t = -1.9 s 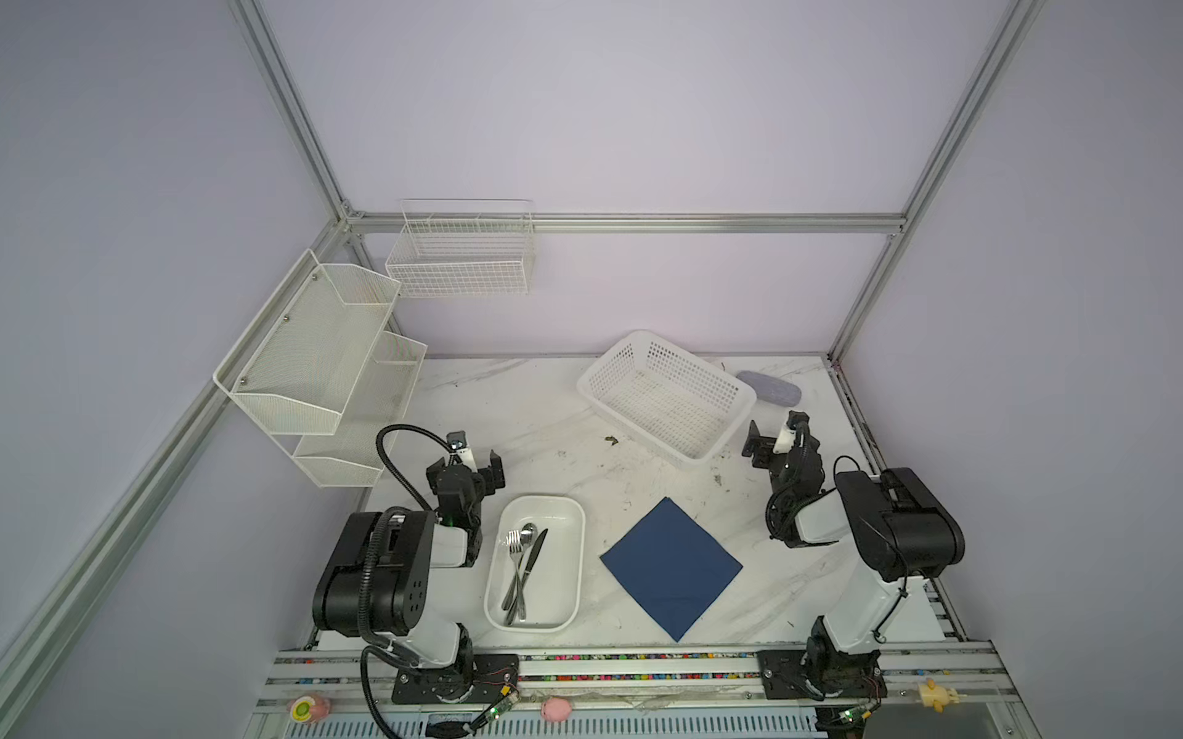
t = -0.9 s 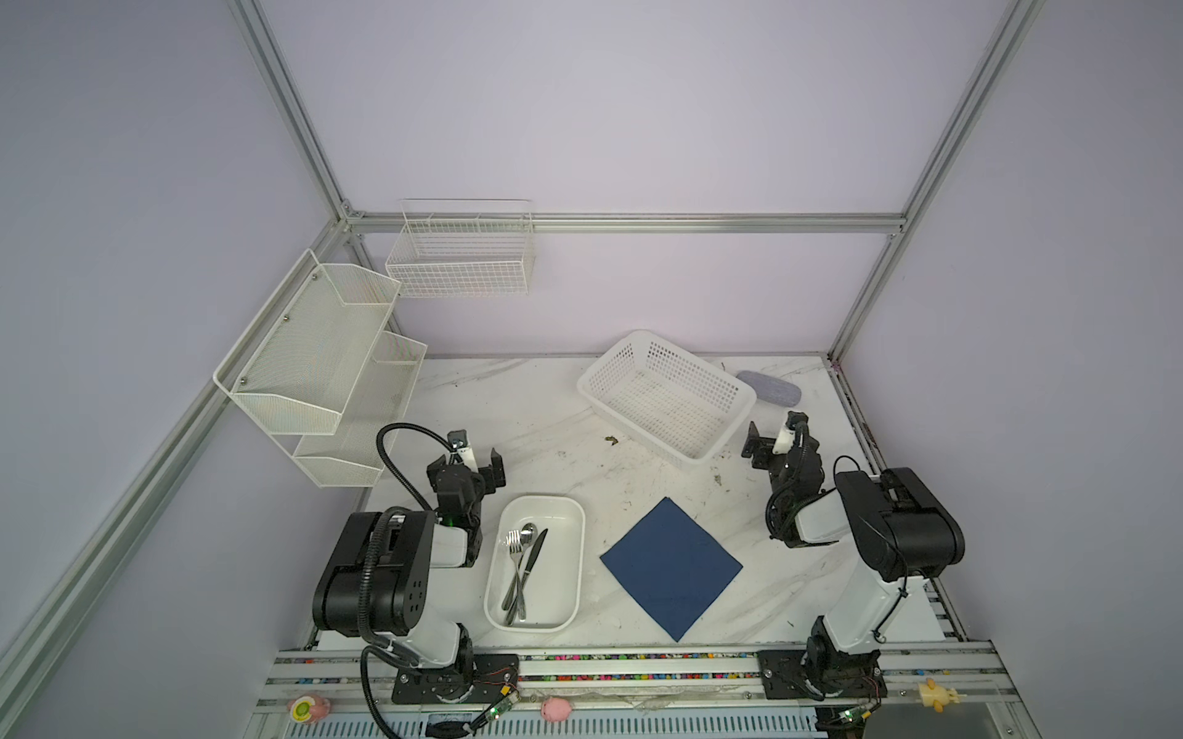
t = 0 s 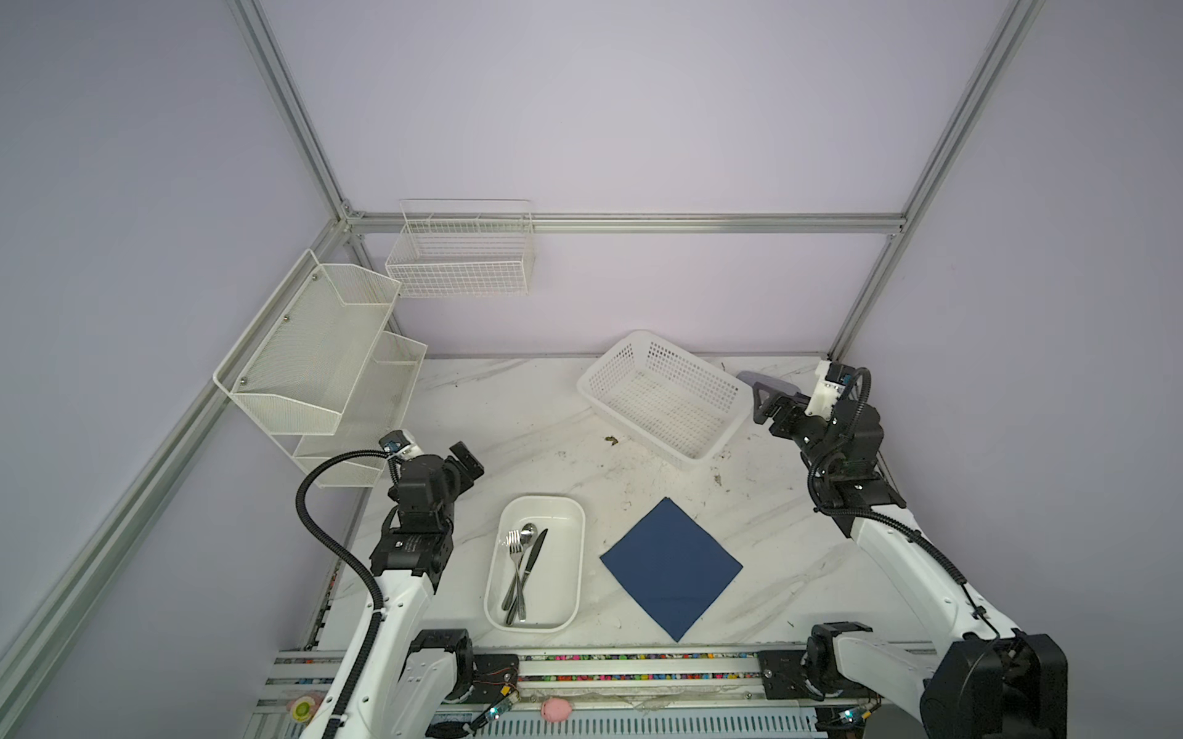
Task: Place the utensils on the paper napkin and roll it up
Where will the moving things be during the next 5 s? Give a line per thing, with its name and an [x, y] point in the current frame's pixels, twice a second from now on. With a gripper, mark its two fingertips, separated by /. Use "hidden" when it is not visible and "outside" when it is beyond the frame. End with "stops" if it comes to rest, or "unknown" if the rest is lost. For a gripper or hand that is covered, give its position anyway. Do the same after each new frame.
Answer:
dark blue paper napkin: [671, 567] [671, 567] [671, 567] [670, 563] [664, 549] [660, 541] stops
white utensil tray: [536, 562] [536, 562] [536, 562] [536, 562] [536, 562] [536, 562] [536, 561] [537, 555] [545, 530] [539, 508] [532, 497]
metal fork: [518, 571] [518, 571] [518, 571] [518, 571] [518, 571] [518, 571] [518, 570] [519, 568] [527, 547] [524, 526] [519, 514]
metal spoon: [521, 567] [521, 567] [521, 567] [521, 567] [521, 567] [521, 567] [521, 567] [523, 563] [528, 539] [524, 519] [519, 508]
metal knife: [525, 569] [525, 569] [525, 569] [525, 569] [525, 569] [525, 569] [525, 568] [526, 565] [533, 539] [529, 518] [523, 506]
left gripper: [414, 460]/[460, 442] [488, 473]/[520, 468] [533, 492]/[557, 498] [542, 501]/[562, 512] [549, 501]/[567, 515] [560, 504]/[577, 518] [580, 509]/[592, 526] [579, 511]/[593, 521] [581, 494]/[592, 499] [577, 481]/[586, 485] [572, 476]/[582, 480]
right gripper: [756, 382]/[791, 392] [690, 472]/[708, 463] [652, 538]/[666, 522] [647, 549]/[658, 539] [646, 523]/[653, 516] [652, 486]/[658, 480] [660, 464]/[667, 454] [654, 465]/[665, 453] [651, 470]/[665, 455] [651, 475]/[665, 462] [648, 489]/[663, 474]

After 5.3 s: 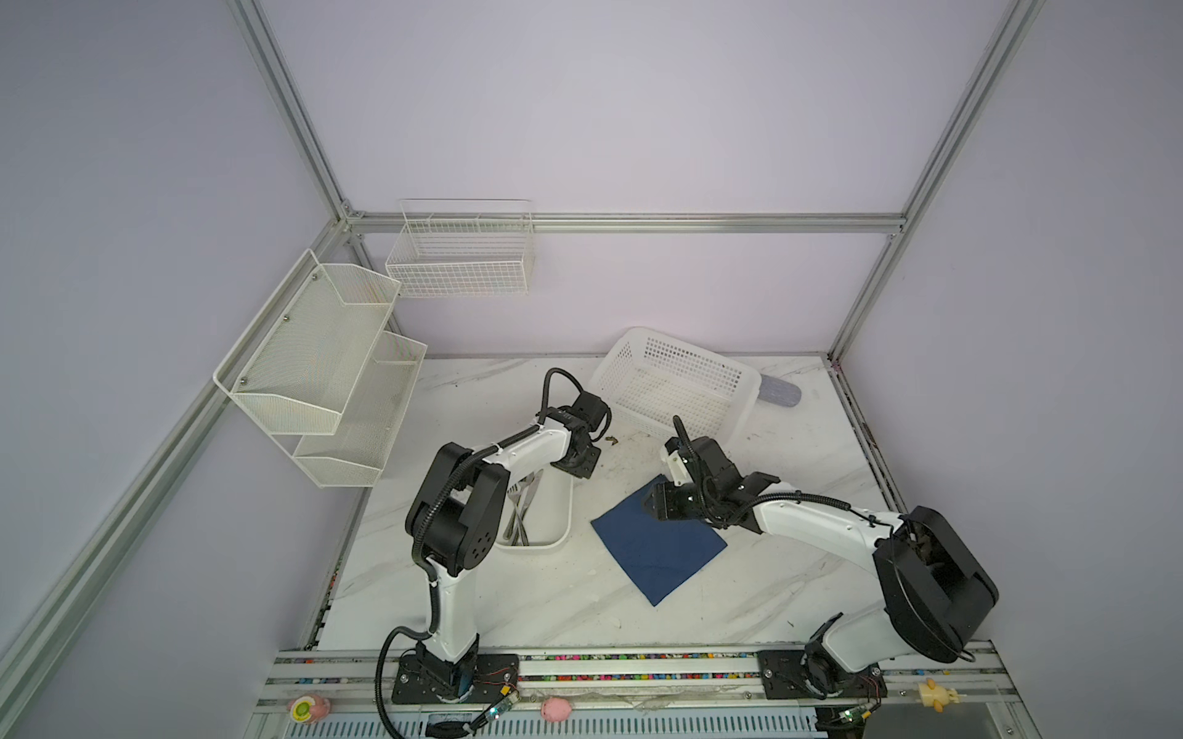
metal fork: [518, 512] [518, 512] [518, 512] [518, 512] [518, 512] [518, 510] [516, 507] [517, 506] [518, 504] [547, 485] [586, 462]
left gripper: [571, 475]/[582, 479] [573, 454]/[588, 456] [538, 484]/[556, 484] [512, 502]/[534, 502] [505, 510]/[525, 510] [507, 510]/[520, 510] [511, 507]/[519, 507] [513, 508]/[521, 508] [514, 504]/[521, 504] [546, 483]/[551, 485] [590, 456]/[591, 462]
right gripper: [645, 504]/[658, 488] [640, 532]/[649, 523] [633, 521]/[641, 514] [617, 490]/[627, 480] [612, 478]/[623, 465] [612, 477]/[623, 464] [619, 464]/[631, 454] [622, 460]/[635, 451] [624, 460]/[637, 451] [637, 457]/[651, 450] [654, 453]/[669, 449]

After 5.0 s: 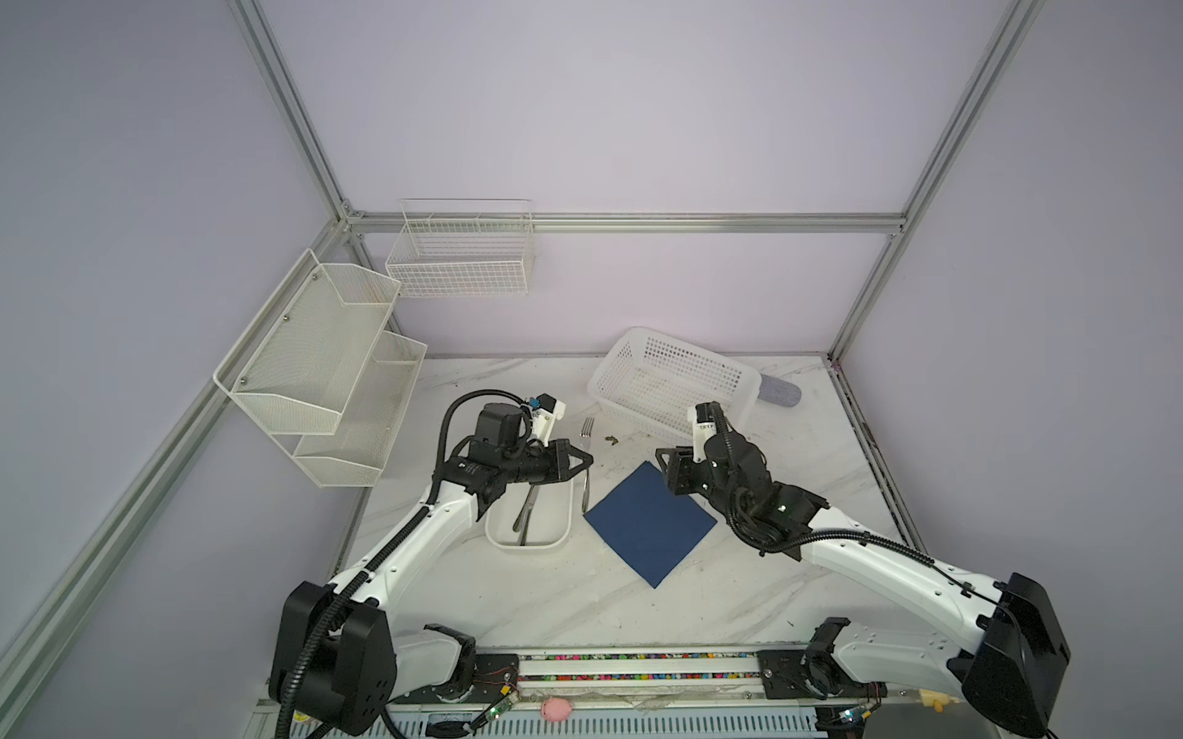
metal fork: [586, 462] [620, 483] [655, 504] [662, 508] stops
left gripper: [590, 456]/[591, 462] [621, 475]/[623, 480] [652, 493]/[655, 499] [660, 499]/[664, 504] [661, 500]/[665, 506] [661, 499]/[664, 506] [660, 495]/[662, 505] [658, 485]/[658, 498] [627, 468]/[626, 483] [558, 477]/[566, 487] [521, 503]/[540, 503]
right gripper: [654, 453]/[669, 449] [674, 464]/[688, 460] [693, 476]/[708, 471] [696, 479]/[710, 473] [693, 480]/[708, 473] [693, 480]/[708, 473] [692, 481]/[707, 474] [689, 480]/[705, 473] [678, 460]/[697, 454] [645, 438]/[667, 434] [615, 454]/[636, 446]

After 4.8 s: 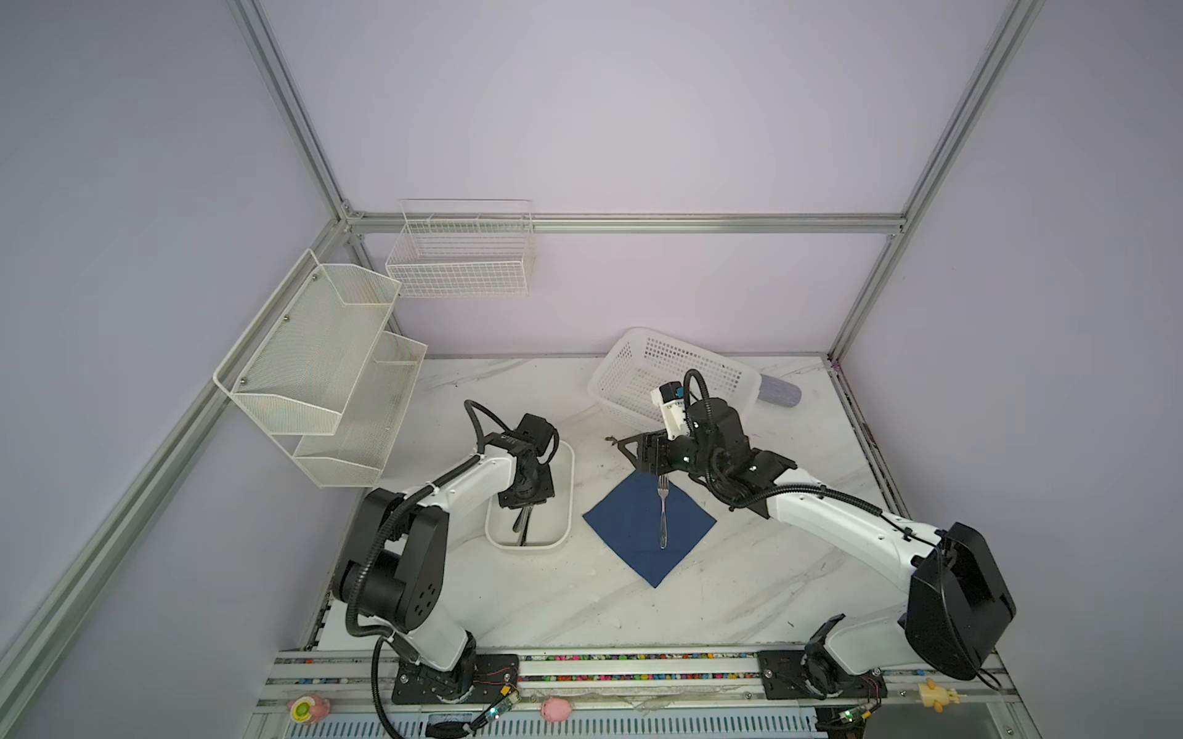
metal spoon: [529, 497] [529, 497] [529, 497] [529, 495] [529, 494] [529, 491] [529, 490] [529, 490] [530, 486] [562, 454] [607, 477]
left gripper: [521, 504]/[540, 504] [521, 500]/[540, 500] [523, 493]/[538, 493] [527, 490]/[534, 490] [526, 489]/[534, 489] [525, 487]/[533, 487] [525, 486]/[532, 486] [525, 486]/[532, 486] [527, 484]/[534, 484] [562, 442]/[564, 449] [606, 463]/[609, 470]
right gripper: [614, 443]/[636, 436] [615, 470]/[633, 460] [582, 500]/[597, 487] [579, 489]/[595, 476] [581, 487]/[596, 474] [582, 486]/[597, 473] [582, 486]/[597, 473] [582, 486]/[597, 473] [588, 475]/[603, 464] [612, 447]/[630, 442] [645, 457]/[665, 451]

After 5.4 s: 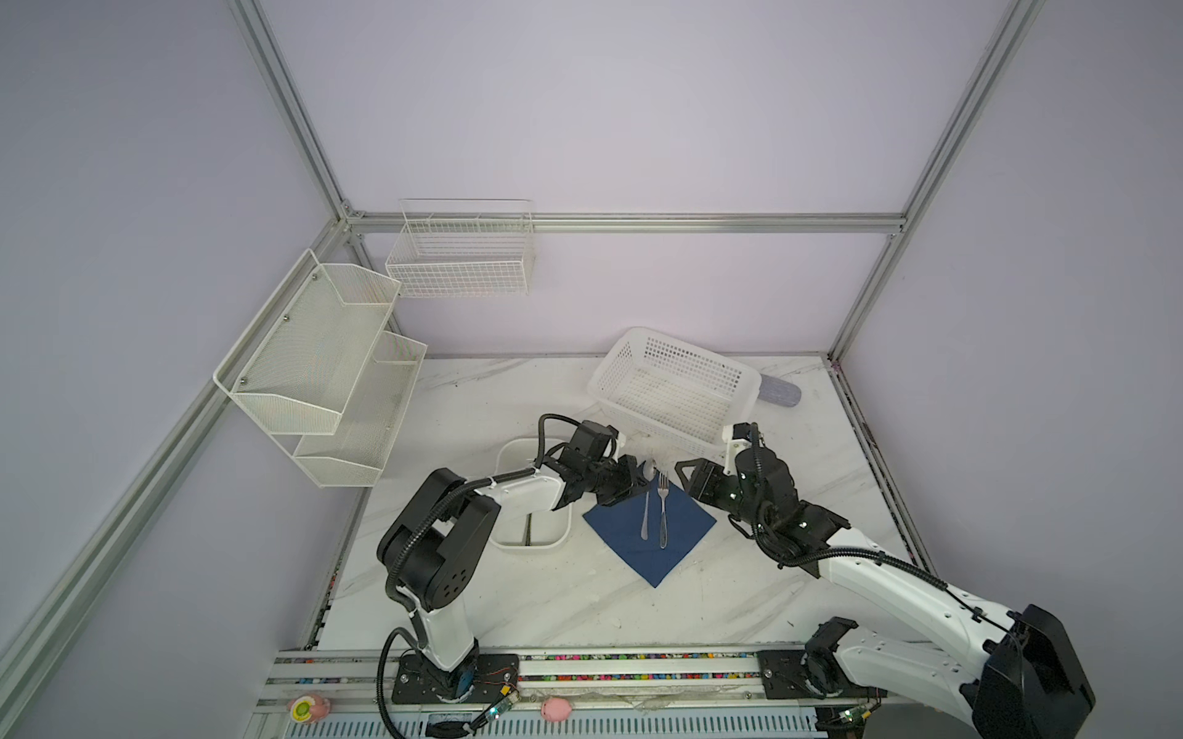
left gripper: [645, 482]/[649, 488] [645, 484]/[649, 489] [645, 491]/[649, 496] [649, 493]/[652, 499] [648, 492]/[651, 500] [646, 490]/[648, 502] [643, 488]/[645, 504] [609, 488]/[615, 499] [570, 488]/[579, 493] [530, 488]/[544, 487] [517, 517]/[537, 515]
right gripper: [675, 466]/[695, 460] [673, 481]/[693, 474] [671, 480]/[693, 473] [671, 480]/[693, 473] [671, 481]/[692, 473] [670, 481]/[691, 474] [669, 482]/[690, 475] [645, 481]/[665, 472] [617, 479]/[636, 468] [590, 477]/[608, 464] [570, 493]/[587, 478]

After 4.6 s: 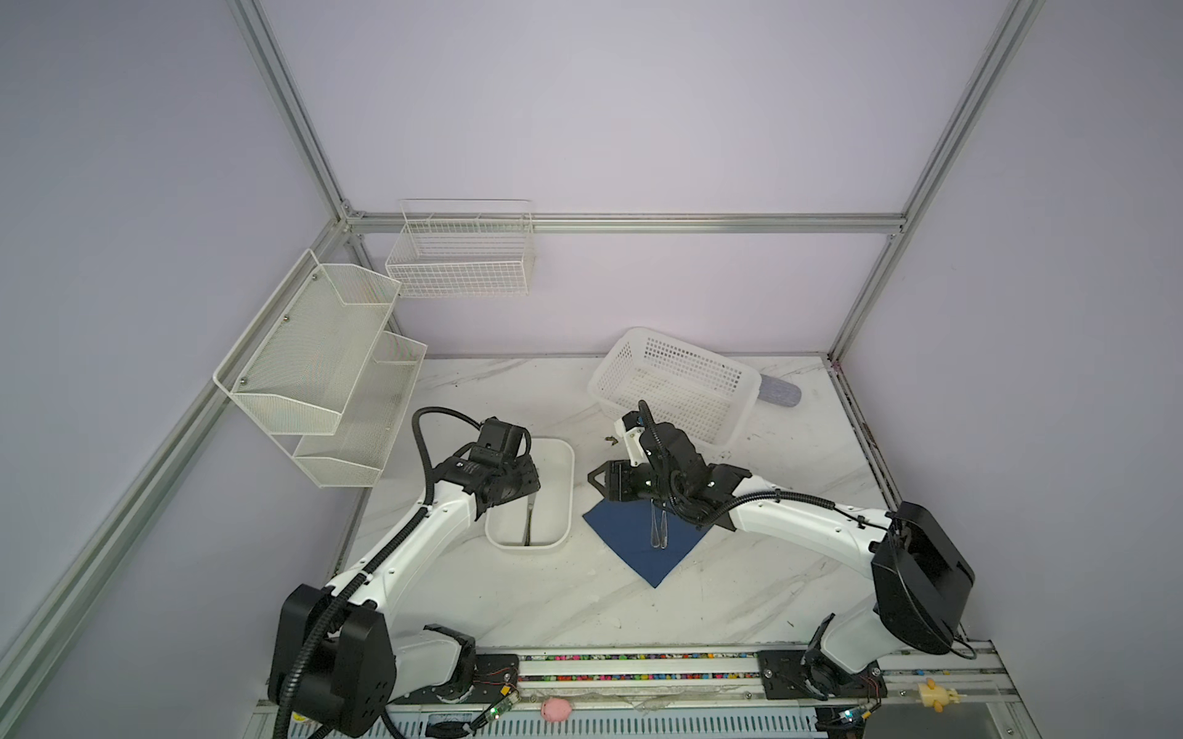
left gripper: [525, 488]/[540, 486] [516, 521]/[536, 519] [518, 517]/[536, 515] [520, 514]/[536, 512] [523, 513]/[536, 512] [528, 507]/[537, 506] [530, 498]/[539, 497] stops
right gripper: [586, 477]/[604, 464] [567, 495]/[584, 480] [566, 499]/[580, 482] [566, 499]/[580, 482] [566, 498]/[581, 481] [567, 495]/[584, 480] [571, 491]/[587, 477] [573, 490]/[588, 477] stops

